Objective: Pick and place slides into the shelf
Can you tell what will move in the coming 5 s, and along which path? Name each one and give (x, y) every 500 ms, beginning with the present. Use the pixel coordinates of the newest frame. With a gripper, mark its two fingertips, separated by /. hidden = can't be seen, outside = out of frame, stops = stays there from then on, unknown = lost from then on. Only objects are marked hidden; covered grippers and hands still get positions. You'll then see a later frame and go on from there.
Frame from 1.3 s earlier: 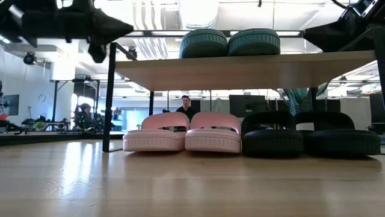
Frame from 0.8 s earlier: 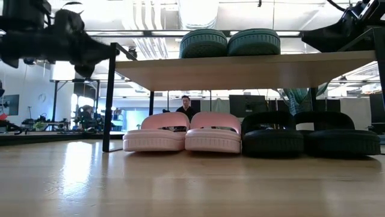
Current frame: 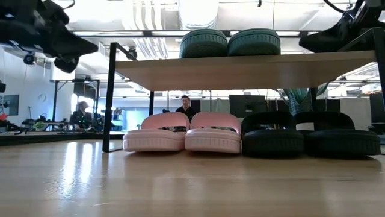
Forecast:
left gripper: (99, 47)/(97, 50) (97, 43)/(96, 46) (103, 61)/(102, 64) stops

